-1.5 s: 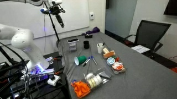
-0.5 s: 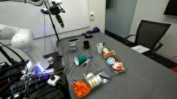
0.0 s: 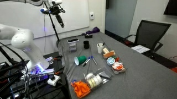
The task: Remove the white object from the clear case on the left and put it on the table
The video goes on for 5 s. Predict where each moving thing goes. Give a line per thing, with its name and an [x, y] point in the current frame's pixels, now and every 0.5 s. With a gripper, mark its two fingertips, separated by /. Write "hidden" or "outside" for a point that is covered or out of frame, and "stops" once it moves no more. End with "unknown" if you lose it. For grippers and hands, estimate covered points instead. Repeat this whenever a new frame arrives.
gripper: [63, 27]/[63, 26] [63, 27]/[64, 26] [63, 30]/[65, 28] [65, 33]/[68, 29] [67, 34]/[70, 30] [71, 35]/[72, 31] [72, 37]/[73, 32] [73, 38]/[73, 33] [73, 40]/[73, 35] [72, 43]/[71, 38] [71, 46]/[71, 41]

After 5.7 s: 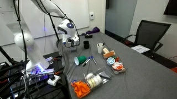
flat white card: [72, 45] [72, 45] [72, 45] [72, 44] [72, 42] hidden [81, 34] [87, 33] [92, 34] [94, 35] [95, 36]
gripper: [73, 47]/[73, 43] [73, 46]/[73, 45] [73, 45]/[73, 45] [73, 44]/[73, 43] [73, 41]/[73, 40] [74, 36]/[74, 35] [79, 34]/[79, 33] [84, 32]/[84, 32] [89, 33]/[89, 33] [92, 35]/[92, 34] [94, 37]/[94, 37]

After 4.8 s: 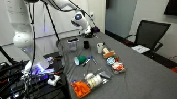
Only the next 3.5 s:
flat white card: [95, 36] hidden hidden hidden hidden [93, 48] stops
gripper: [93, 36]/[94, 35] [95, 39]/[95, 38] [95, 43]/[96, 41] [94, 44]/[97, 39] [92, 43]/[94, 38] [89, 41]/[91, 36] [85, 42]/[86, 37] [82, 43]/[83, 38]

